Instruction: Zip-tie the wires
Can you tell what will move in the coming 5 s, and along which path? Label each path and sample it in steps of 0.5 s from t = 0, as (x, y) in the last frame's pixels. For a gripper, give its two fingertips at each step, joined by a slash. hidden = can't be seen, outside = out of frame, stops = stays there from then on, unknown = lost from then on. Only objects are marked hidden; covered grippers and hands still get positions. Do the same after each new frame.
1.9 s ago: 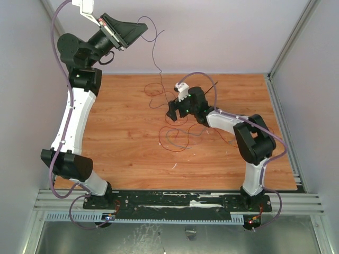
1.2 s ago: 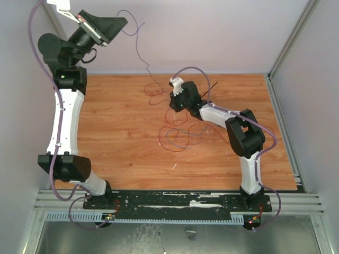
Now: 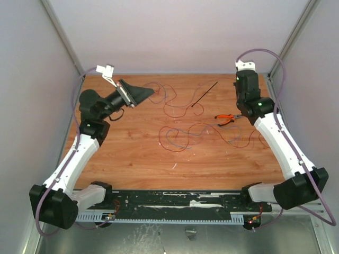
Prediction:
purple wire: (189, 98) (210, 125) (209, 130) (209, 131) (209, 132) (210, 133) stops
left gripper: (153, 90)/(154, 92) (173, 124)/(174, 126) (168, 131)/(169, 133) (164, 131)/(164, 133) (161, 135)/(161, 137) (151, 121)/(150, 128) (140, 104)/(136, 116) (136, 104)/(131, 118) (134, 105)/(128, 121) (136, 105)/(130, 121) (137, 105)/(131, 120)
right gripper: (235, 83)/(237, 85) (253, 114)/(255, 115) (243, 120)/(244, 121) (240, 120)/(241, 122) (239, 121)/(241, 123) (237, 114)/(243, 116) (231, 105)/(243, 108) (190, 98)/(201, 98) (156, 97)/(166, 95) (153, 99)/(160, 99) (152, 97)/(157, 98)

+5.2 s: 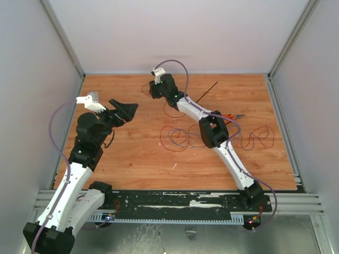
red wire: (172, 100) (172, 100) (174, 99) (179, 100) (182, 103) (181, 104) (180, 97) (175, 88) (169, 81) (159, 76) (138, 63)
left gripper: (138, 105)/(131, 120) (137, 104)/(130, 120) (140, 91)/(136, 106) (147, 62)/(156, 74) (162, 57)/(172, 68) (170, 61)/(177, 69) (172, 55)/(176, 59) (168, 43)/(169, 45) (162, 34)/(163, 36) (130, 24)/(132, 27) (81, 15)/(84, 17)
right gripper: (151, 96)/(156, 97) (154, 94)/(156, 96) (158, 69)/(160, 71) (164, 49)/(165, 51) (168, 52)/(169, 54) (168, 55)/(169, 57) (180, 66)/(189, 77) (190, 93)/(201, 107) (182, 116)/(188, 129) (177, 109)/(182, 116) (192, 92)/(193, 94)

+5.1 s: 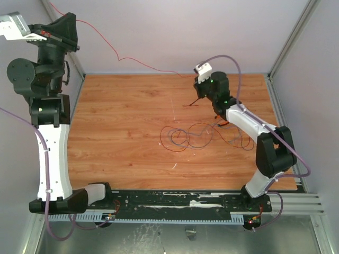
red wire: (133, 60) (177, 67) (226, 100) (225, 123) (221, 135) (217, 136) (215, 137) (218, 138) stops
left gripper: (73, 14)/(76, 16) (112, 43)/(114, 45) (183, 83)/(184, 86) (183, 107)/(184, 110) (175, 120)/(176, 122) (166, 125)/(166, 127) (163, 130)/(163, 132) (164, 137)/(163, 140) (167, 133)/(163, 142) (172, 121)/(166, 134) (175, 122)/(167, 134)
right gripper: (195, 87)/(197, 89) (224, 62)/(226, 64) (261, 88)/(263, 89) (254, 109)/(256, 111) (251, 119)/(252, 121) (249, 118)/(251, 120) (247, 117)/(248, 119) (247, 113)/(249, 118) (245, 114)/(251, 130) (237, 114)/(247, 114) (220, 113)/(228, 120)

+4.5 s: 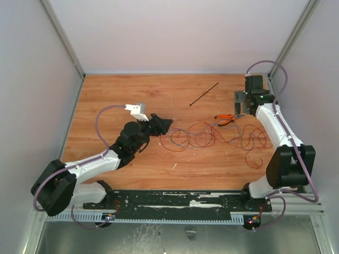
left gripper: (173, 121)/(166, 133) (175, 122)/(167, 134) (177, 124)/(168, 135) (184, 125)/(176, 135) (192, 126)/(185, 134) (200, 127)/(194, 133) (206, 126)/(200, 131) (205, 125)/(202, 128) stops
right gripper: (237, 114)/(247, 114) (220, 113)/(227, 120) (203, 112)/(207, 127) (200, 114)/(205, 126) (199, 116)/(205, 123) (198, 117)/(205, 121) (198, 117)/(206, 119) (212, 116)/(220, 120) (226, 119)/(234, 124) (235, 135)/(242, 139) (238, 136)/(241, 139)

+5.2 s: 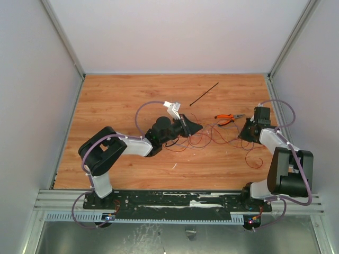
red wire: (224, 137) (223, 136) (221, 135) (218, 135) stops
left gripper: (202, 126)/(202, 128) (202, 125)/(202, 127) (194, 118)/(194, 120) (185, 115)/(186, 117) (182, 115)/(182, 117) stops
right gripper: (238, 137)/(241, 139) (239, 137)/(240, 139) (245, 130)/(247, 132) (246, 127)/(251, 130) (239, 130)/(247, 136) (230, 130)/(237, 134) (227, 133)/(233, 136) (229, 131)/(232, 133) (232, 124)/(234, 125) (233, 126)/(235, 128) (234, 127)/(240, 131)

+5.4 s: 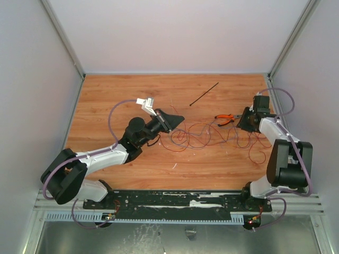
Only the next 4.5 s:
right gripper: (236, 126)/(244, 130) (235, 126)/(242, 131) (234, 126)/(241, 131) (233, 125)/(240, 130) (233, 124)/(239, 129) (232, 123)/(239, 129) (232, 123)/(238, 128) (230, 124)/(236, 129) (228, 125)/(234, 129) (229, 127)/(232, 130)

